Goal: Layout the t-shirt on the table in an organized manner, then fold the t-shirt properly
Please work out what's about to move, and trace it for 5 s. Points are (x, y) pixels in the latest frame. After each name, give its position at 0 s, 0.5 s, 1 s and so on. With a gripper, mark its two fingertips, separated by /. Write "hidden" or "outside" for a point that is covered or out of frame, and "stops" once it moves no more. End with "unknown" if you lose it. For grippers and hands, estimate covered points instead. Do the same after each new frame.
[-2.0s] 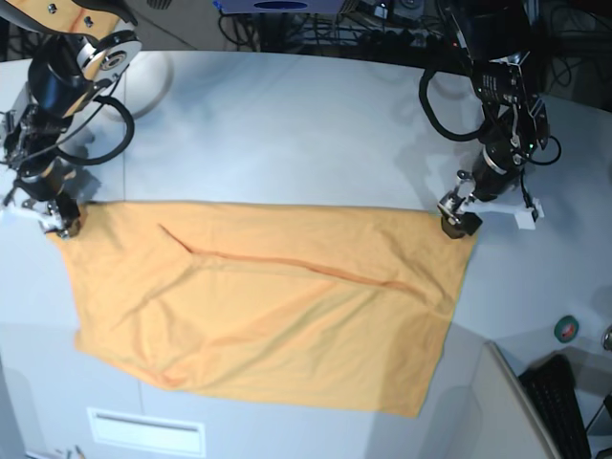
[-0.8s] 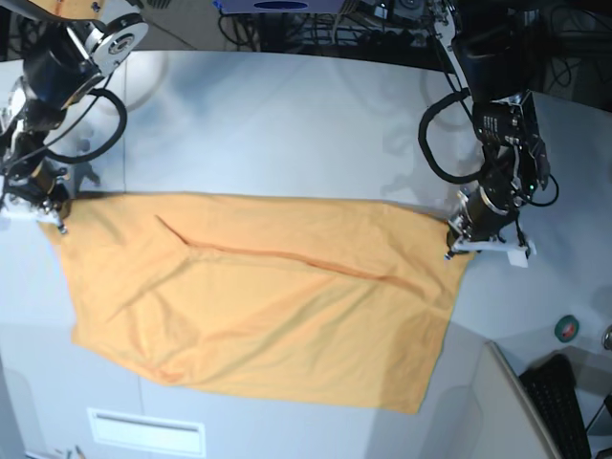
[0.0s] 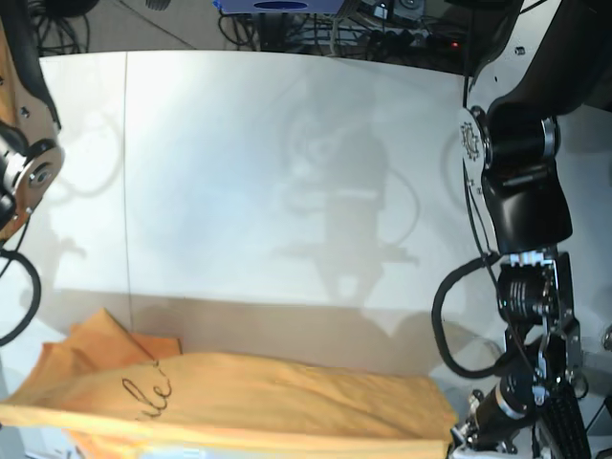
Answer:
orange t-shirt: (222, 398) (203, 417) (208, 370) (214, 323) (221, 275) (237, 228) (247, 198) (247, 194) stops
robot's left gripper: outside outside outside (453, 457)/(452, 457) (434, 231)/(433, 231) (454, 171)/(453, 171) (473, 127)/(471, 128) (472, 125)/(470, 126) (540, 113)/(509, 143) (486, 178)/(459, 195) (487, 178)/(487, 178)
robot's right gripper: outside outside outside outside (8, 180)/(7, 179) (35, 104)/(34, 103) (42, 82)/(41, 81) (41, 83)/(40, 82) (12, 108)/outside outside (41, 249)/(13, 234)

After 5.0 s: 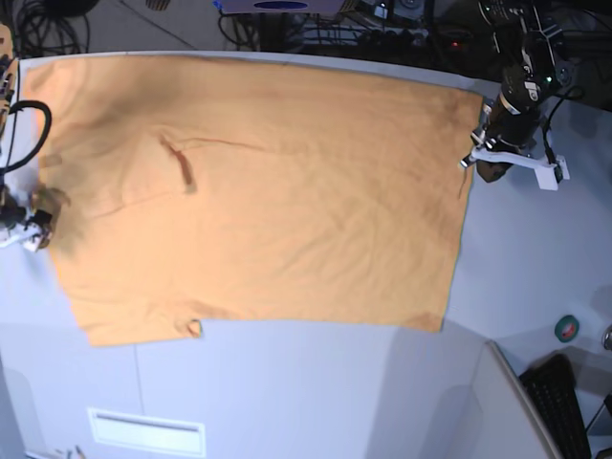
robot's left gripper: (487, 178)/(487, 178) (487, 183)/(487, 183) (483, 170)/(483, 170) (485, 179)/(485, 179) (488, 179)/(488, 179) (488, 180)/(488, 180) (492, 181)/(492, 181) (502, 187)/(502, 187) (499, 220)/(475, 235) (493, 244)/(460, 271) (479, 252)/(443, 275)
robot's right gripper: (41, 249)/(13, 234) (37, 235)/(36, 235) (32, 242)/(32, 242) (52, 209)/(51, 209) (67, 224)/(40, 214) (77, 268)/(55, 251) (83, 266)/(67, 255) (84, 262)/(83, 262) (72, 279)/(71, 278) (59, 296)/(58, 296) (68, 294)/(68, 294)

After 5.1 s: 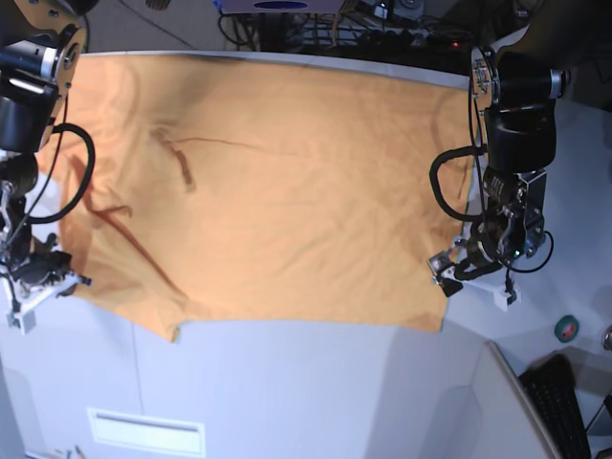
orange t-shirt: (252, 190) (252, 190) (250, 186) (247, 182) (244, 178) stops
robot's left gripper: (473, 254)/(437, 276) (452, 252)/(439, 259) (443, 243)/(442, 243) (436, 227)/(434, 227) (417, 170)/(416, 171) (476, 214)/(433, 224) (466, 251)/(429, 264) (457, 238)/(422, 249) (445, 242)/(412, 253) (427, 246)/(416, 249) (418, 257)/(417, 257)

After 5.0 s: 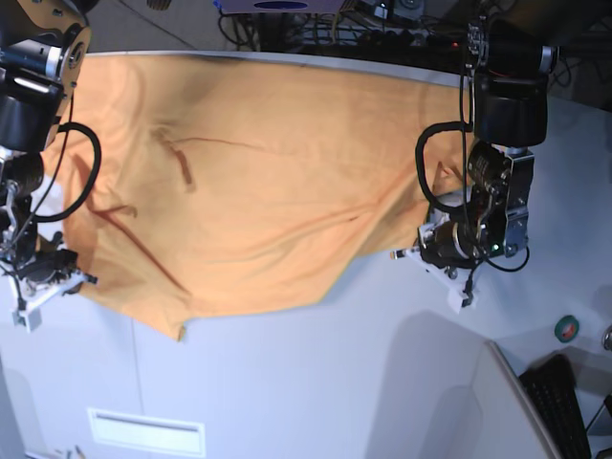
orange t-shirt: (244, 177) (247, 190) (248, 192) (248, 194) (245, 192) (244, 191) (244, 191) (244, 191) (245, 192) (245, 185) (245, 169)
robot's left gripper: (418, 257)/(417, 257) (430, 326)/(429, 326) (430, 328)/(429, 328) (433, 325)/(431, 325) (430, 323)/(428, 323) (429, 320)/(428, 321) (428, 316)/(427, 316) (429, 316)/(428, 316) (433, 318)/(431, 318) (438, 304)/(437, 304) (441, 271)/(439, 271)
robot's right gripper: (74, 294)/(73, 293) (58, 328)/(58, 328) (81, 322)/(80, 322) (66, 320)/(65, 320) (48, 315)/(47, 315) (74, 331)/(48, 316) (86, 320)/(59, 307) (60, 322)/(59, 322) (67, 319)/(66, 319) (51, 287)/(50, 287) (51, 246)/(50, 246)

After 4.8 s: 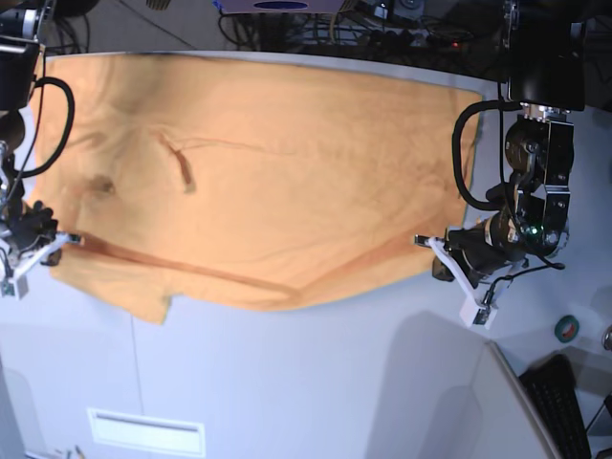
orange t-shirt: (244, 178) (247, 156) (244, 151) (244, 144) (247, 140) (248, 137) (249, 134) stops
robot's left gripper: (438, 274)/(437, 273) (458, 252)/(456, 251) (461, 205)/(460, 204) (461, 205)/(459, 204) (488, 205)/(486, 204) (489, 205)/(488, 204) (485, 186)/(484, 185) (484, 164)/(483, 163) (486, 152)/(479, 150) (466, 167)/(466, 167) (438, 148)/(438, 148)
robot's right gripper: (52, 269)/(51, 269) (33, 228)/(32, 228) (45, 165)/(45, 165) (44, 146)/(43, 146) (40, 137)/(39, 137) (34, 137)/(33, 137) (45, 109)/(45, 109) (47, 111)/(46, 111) (46, 99)/(31, 95) (47, 146)/(47, 146) (53, 130)/(53, 130)

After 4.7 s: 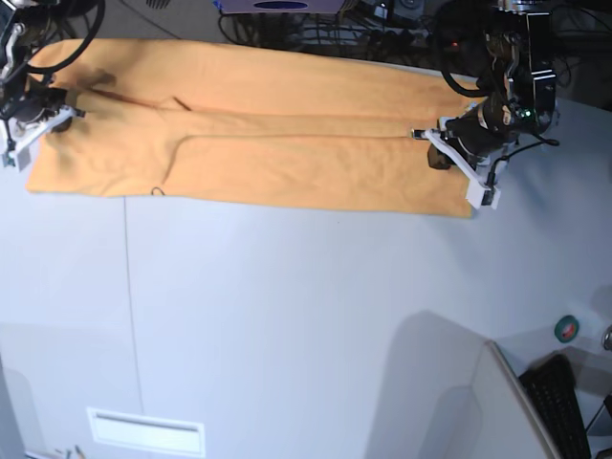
orange t-shirt: (249, 130) (247, 131) (246, 133) (247, 138) (257, 162) (254, 178) (254, 178) (254, 178) (254, 177) (276, 178) (270, 178)
robot's left gripper: (433, 164)/(433, 164) (433, 177)/(433, 177) (408, 169)/(408, 169) (408, 179)/(408, 179) (408, 204)/(408, 204) (440, 222)/(440, 222) (536, 193)/(511, 216) (496, 172)/(460, 186) (454, 178)/(447, 179) (518, 205)/(516, 206) (418, 189)/(415, 188)
robot's right gripper: (63, 132)/(63, 131) (38, 158)/(37, 158) (44, 194)/(44, 194) (29, 187)/(29, 187) (83, 189)/(83, 189) (65, 199)/(65, 199) (45, 201)/(44, 201) (54, 196)/(54, 196) (53, 194)/(53, 194) (54, 186)/(54, 186) (55, 186)/(54, 186)

